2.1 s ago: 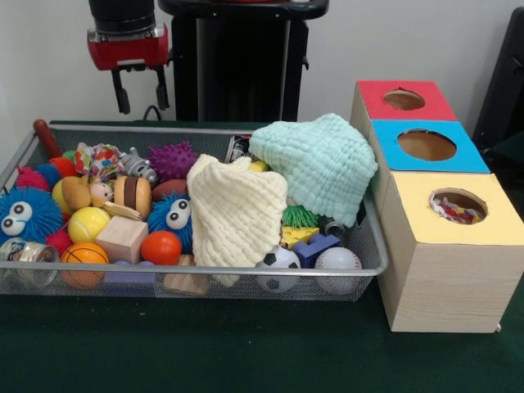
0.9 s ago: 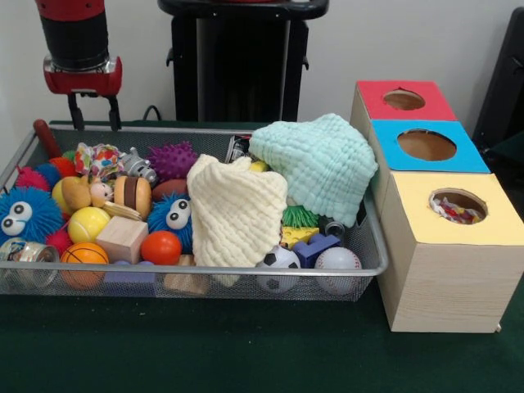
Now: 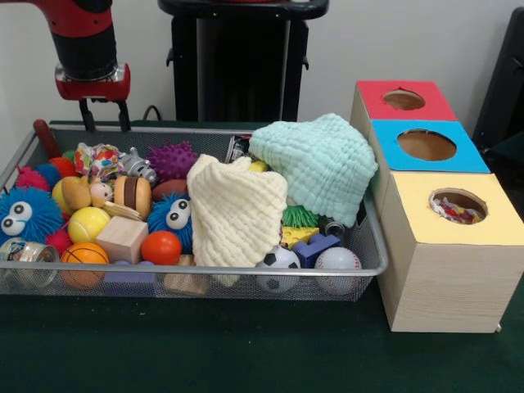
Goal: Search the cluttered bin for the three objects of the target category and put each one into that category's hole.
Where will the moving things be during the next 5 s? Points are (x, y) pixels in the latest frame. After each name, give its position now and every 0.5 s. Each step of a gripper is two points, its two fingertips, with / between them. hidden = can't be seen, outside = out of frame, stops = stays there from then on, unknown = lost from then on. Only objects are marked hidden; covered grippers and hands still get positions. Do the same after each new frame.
gripper: (119, 131)/(93, 132) (119, 131)/(93, 131) (119, 133)/(93, 133) (110, 141)/(84, 141) (105, 153)/(79, 153) (103, 162)/(77, 162) (101, 159)/(75, 159) (93, 136)/(67, 134) (91, 128)/(63, 126) (94, 139)/(64, 139) (107, 147)/(77, 148)

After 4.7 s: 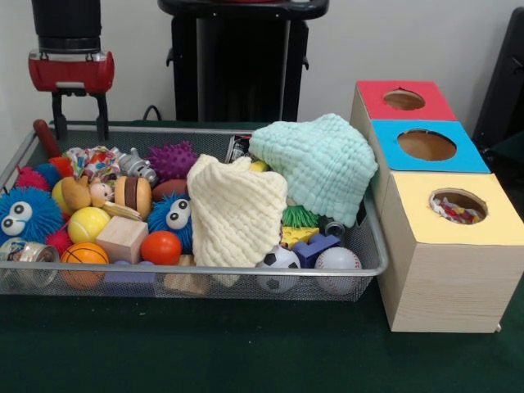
gripper: (94, 141)/(64, 141) (114, 152)/(84, 153) (132, 160)/(103, 162) (147, 162)/(118, 165) (133, 155)/(105, 156) (118, 148)/(90, 148) (113, 158)/(85, 157) (108, 158)/(80, 157) (108, 168)/(81, 168) (91, 171)/(91, 171) (87, 169)/(87, 169)

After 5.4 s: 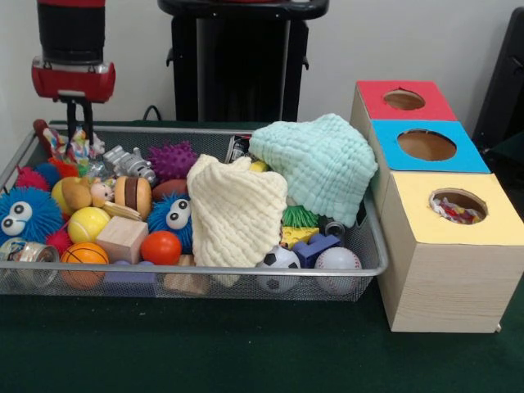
crumpled colorful paper: (75, 147) (84, 122) (133, 114) (192, 105) (276, 98) (367, 93) (422, 95) (396, 118) (362, 150) (383, 165) (414, 173)
gripper: (77, 146)/(77, 146) (84, 120)/(84, 120) (128, 112)/(128, 112) (195, 100)/(195, 100) (284, 91)/(284, 91) (374, 88)/(374, 88) (432, 87)/(432, 87) (400, 110)/(400, 110) (353, 151)/(353, 151) (367, 171)/(367, 171) (416, 166)/(416, 166)

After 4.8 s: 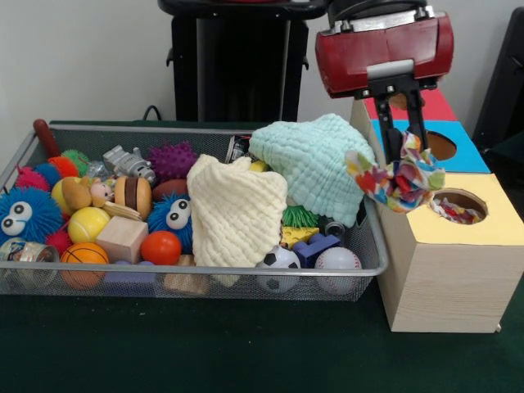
crumpled colorful paper: (396, 174) (441, 170) (444, 176) (450, 186) (454, 197) (453, 206) (454, 207) (454, 199) (456, 185) (456, 200) (455, 203)
gripper: (401, 168)/(401, 168) (446, 164)/(446, 164) (452, 170)/(452, 170) (452, 179)/(452, 179) (464, 189)/(464, 189) (459, 203)/(459, 203) (463, 206)/(463, 206) (462, 193)/(462, 193) (461, 179)/(461, 179) (460, 198)/(460, 198) (450, 203)/(450, 203)

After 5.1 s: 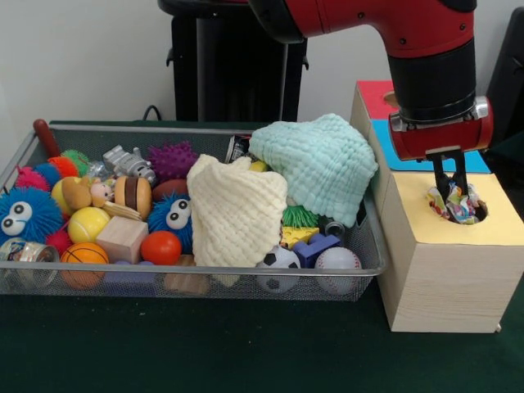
crumpled colorful paper: (454, 203) (453, 202) (452, 201) (452, 201) (451, 201) (449, 201) (447, 202) (447, 206) (450, 215) stops
gripper: (450, 203)/(450, 203) (471, 201)/(441, 205) (475, 200)/(439, 206) (474, 194)/(438, 199) (456, 188)/(421, 191) (436, 190)/(401, 192) (431, 192)/(396, 193) (424, 203)/(389, 204) (429, 229)/(394, 229) stops

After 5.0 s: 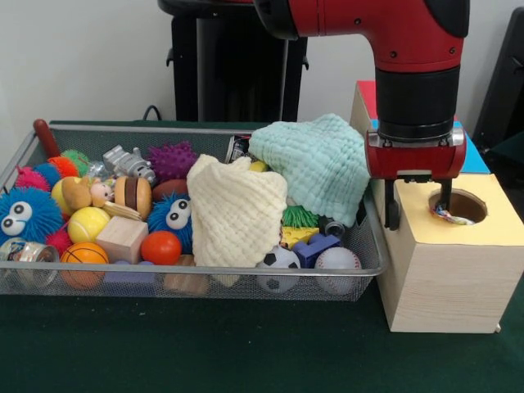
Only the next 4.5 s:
gripper: (430, 230)/(395, 230) (434, 215)/(398, 216) (439, 200)/(399, 202) (445, 187)/(404, 190) (447, 188)/(406, 191) (440, 167)/(401, 169) (392, 123)/(354, 124) (329, 119)/(292, 118) (293, 135)/(259, 132) (284, 156)/(252, 153)

